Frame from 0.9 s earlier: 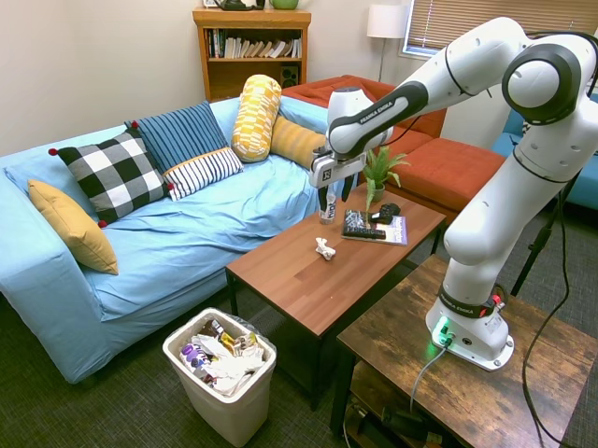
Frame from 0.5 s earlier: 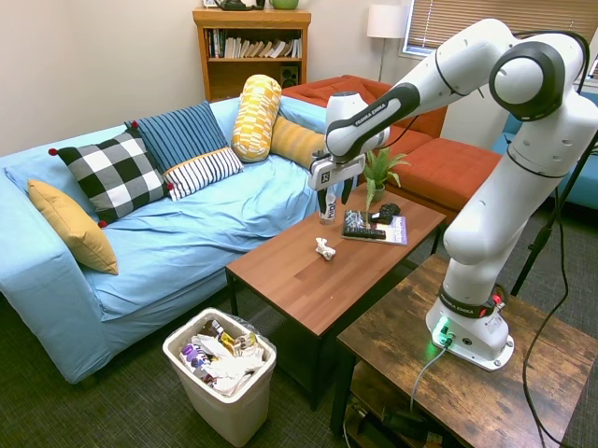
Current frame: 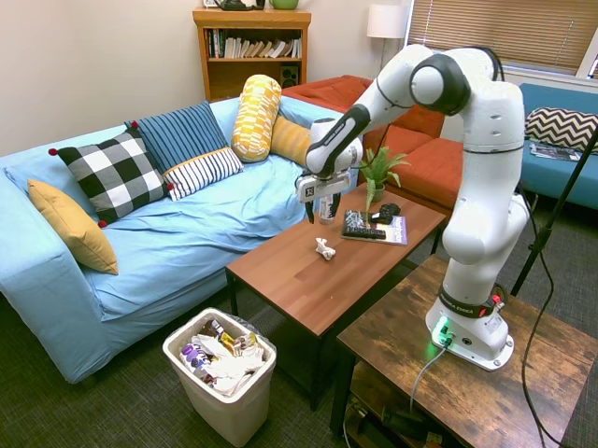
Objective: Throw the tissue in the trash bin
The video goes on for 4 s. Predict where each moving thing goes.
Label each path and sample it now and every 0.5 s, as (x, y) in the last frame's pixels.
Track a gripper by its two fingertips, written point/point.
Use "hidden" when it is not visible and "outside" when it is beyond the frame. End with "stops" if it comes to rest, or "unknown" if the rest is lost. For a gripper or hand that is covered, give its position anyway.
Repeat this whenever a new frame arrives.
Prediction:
crumpled white tissue: (325, 249) (325, 249) (325, 249) (325, 249) (327, 249) (316, 245) (290, 237) (260, 261) (236, 294)
robot gripper: (312, 224)/(333, 216) (311, 240)/(333, 233) (314, 247)/(334, 241) (316, 252)/(334, 247) (320, 251)/(330, 247) (310, 247)/(315, 244) (283, 239)/(287, 236) (251, 263)/(255, 259) (226, 296)/(230, 290)

